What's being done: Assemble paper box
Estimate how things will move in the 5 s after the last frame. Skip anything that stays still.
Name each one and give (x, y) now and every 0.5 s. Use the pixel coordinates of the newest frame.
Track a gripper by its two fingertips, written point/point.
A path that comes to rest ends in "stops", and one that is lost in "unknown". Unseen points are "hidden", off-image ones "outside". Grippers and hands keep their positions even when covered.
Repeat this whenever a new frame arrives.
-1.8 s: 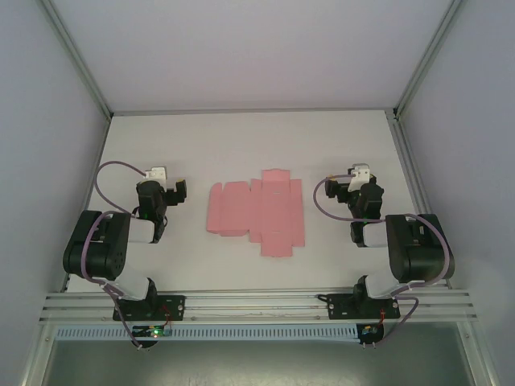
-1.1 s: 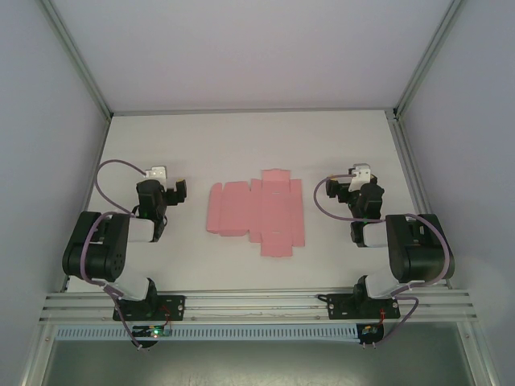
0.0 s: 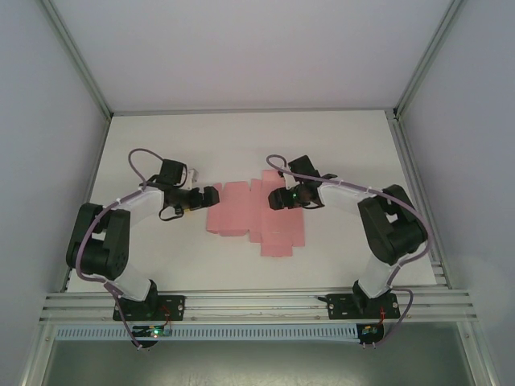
pink paper box: (258, 211) (260, 207) (257, 195) (259, 172) (255, 165) (245, 192) (264, 221) (259, 225) (258, 222) (257, 220) (256, 218)
robot's left gripper: (196, 204)/(218, 199) (218, 207)/(228, 203) (227, 191)/(227, 191) (225, 178)/(225, 179) (220, 180)/(220, 180) (180, 188)/(204, 189) (176, 195)/(203, 190) (199, 183)/(223, 178) (217, 193)/(239, 193) (219, 192)/(241, 190) (197, 201)/(221, 199)
robot's right gripper: (272, 201)/(286, 198) (274, 197)/(286, 196) (287, 186)/(304, 185) (296, 182)/(305, 177) (299, 170)/(299, 169) (280, 178)/(280, 178) (282, 191)/(282, 191) (275, 189)/(275, 189) (273, 189)/(273, 189) (275, 187)/(275, 186) (282, 184)/(282, 184)

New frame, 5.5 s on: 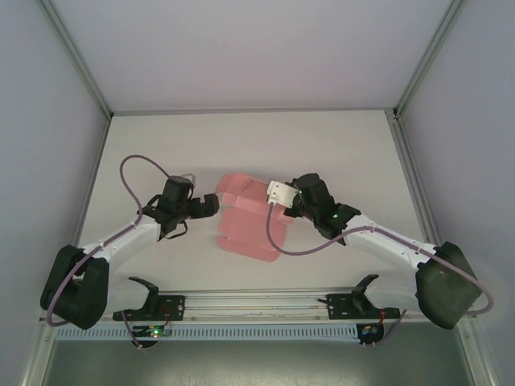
pink paper box: (254, 216) (255, 216) (263, 214) (268, 209) (270, 208) (272, 210) (271, 211) (267, 208) (267, 207) (264, 206) (259, 204)
robot's left gripper: (189, 203)/(215, 200) (213, 197)/(235, 198) (210, 203)/(234, 203) (188, 206)/(214, 203) (192, 183)/(215, 176) (232, 193)/(241, 195) (245, 194)/(253, 199) (249, 183)/(250, 183) (245, 182)/(246, 182) (239, 184)/(240, 184) (242, 174)/(242, 175)
robot's right gripper: (282, 187)/(282, 187) (280, 189)/(281, 189) (280, 186)/(280, 186) (282, 179)/(282, 179) (280, 180)/(280, 180) (281, 182)/(281, 182) (281, 183)/(281, 183) (278, 183)/(278, 183) (277, 182)/(277, 182) (272, 187)/(287, 161) (300, 159)/(331, 140)

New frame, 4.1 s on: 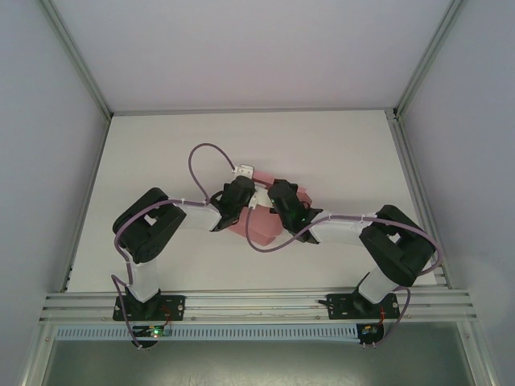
pink paper box: (267, 207) (263, 205) (259, 204) (256, 202) (256, 199) (257, 194) (257, 194) (255, 194) (252, 197) (243, 200) (240, 196)
robot's left gripper: (246, 183)/(247, 183) (241, 179)/(242, 180) (242, 175)/(242, 176) (241, 177)/(242, 177) (235, 176)/(236, 176) (233, 172)/(233, 172) (236, 171)/(237, 171) (229, 173)/(230, 173) (237, 175)/(238, 175) (231, 174)/(232, 174) (227, 172)/(227, 172)
robot's right gripper: (277, 182)/(277, 181) (274, 179)/(295, 154) (294, 168)/(323, 149) (280, 191)/(302, 172) (291, 180)/(319, 165) (307, 191)/(336, 180) (287, 185)/(313, 172) (304, 190)/(331, 176) (297, 177)/(305, 169) (268, 186)/(275, 177) (262, 189)/(273, 175)

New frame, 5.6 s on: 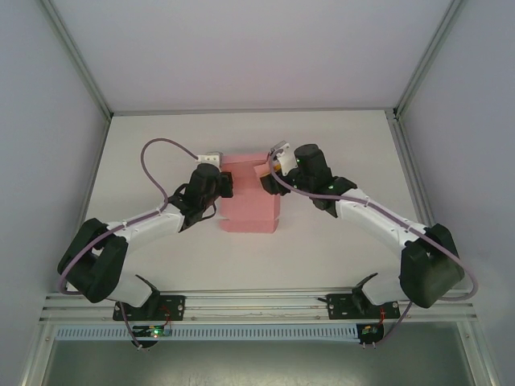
pink paper box: (249, 193) (254, 189) (252, 181) (254, 187) (253, 195) (252, 199) (255, 192) (252, 190) (242, 194) (241, 203) (243, 216)
robot's left gripper: (230, 174)/(230, 174) (230, 173)/(231, 173) (226, 169)/(227, 169) (229, 173)/(229, 173) (239, 168)/(240, 168) (252, 165)/(253, 166) (257, 157)/(258, 158) (263, 152)/(263, 152) (260, 176)/(259, 176) (272, 217)/(267, 219) (296, 208)/(272, 222)
robot's right gripper: (261, 176)/(274, 167) (274, 162)/(275, 162) (278, 146)/(278, 146) (257, 164)/(278, 151) (276, 157)/(302, 141) (267, 171)/(281, 165) (269, 171)/(280, 166) (269, 176)/(289, 170) (317, 165)/(340, 165) (330, 171)/(354, 177) (326, 169)/(348, 173)

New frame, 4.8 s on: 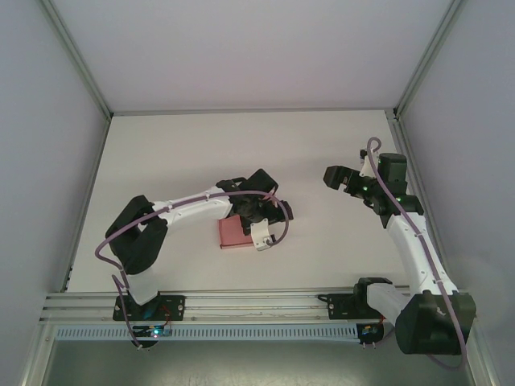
pink paper box: (243, 216) (243, 216) (243, 216) (243, 216) (244, 215) (249, 195) (246, 186) (245, 192) (246, 191) (246, 192) (245, 202)
robot's left gripper: (289, 221)/(263, 229) (279, 143)/(277, 177) (163, 155)/(196, 154) (192, 190)/(219, 194) (217, 198)/(220, 199) (226, 176)/(229, 177) (213, 171)/(229, 176) (208, 170)/(223, 178) (225, 178)/(226, 178) (225, 182)/(225, 182) (226, 190)/(226, 190)
robot's right gripper: (327, 172)/(350, 177) (309, 169)/(333, 166) (273, 180)/(292, 163) (258, 191)/(263, 177) (265, 194)/(265, 194) (271, 172)/(271, 172) (271, 175)/(271, 175) (268, 179)/(268, 178) (270, 178)/(270, 178) (265, 166)/(266, 166) (266, 181)/(266, 181)

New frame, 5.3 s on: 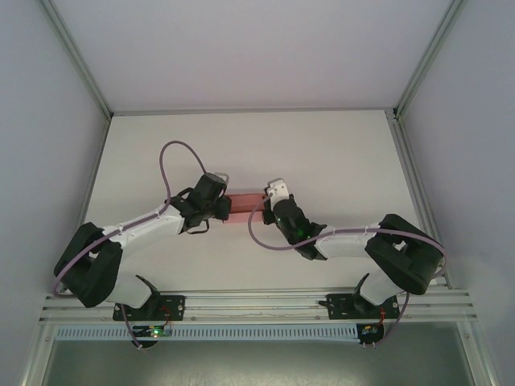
pink paper box: (244, 207) (243, 210) (243, 213) (243, 215) (246, 215) (250, 214) (252, 212) (254, 207) (263, 196) (269, 191) (272, 195)
robot's left gripper: (224, 202)/(229, 203) (199, 215)/(227, 216) (196, 211)/(222, 200) (214, 217)/(227, 210) (222, 215)/(231, 210) (229, 212)/(234, 210) (228, 212)/(230, 211) (226, 212)/(228, 210) (224, 181)/(247, 189) (245, 185)/(255, 214) (250, 184)/(255, 210)
robot's right gripper: (266, 193)/(267, 193) (265, 204)/(265, 204) (261, 212)/(261, 212) (261, 226)/(268, 218) (264, 244)/(283, 221) (261, 202)/(282, 197) (261, 211)/(280, 214) (256, 204)/(266, 207) (263, 190)/(269, 193) (280, 191)/(284, 199) (282, 191)/(286, 201)

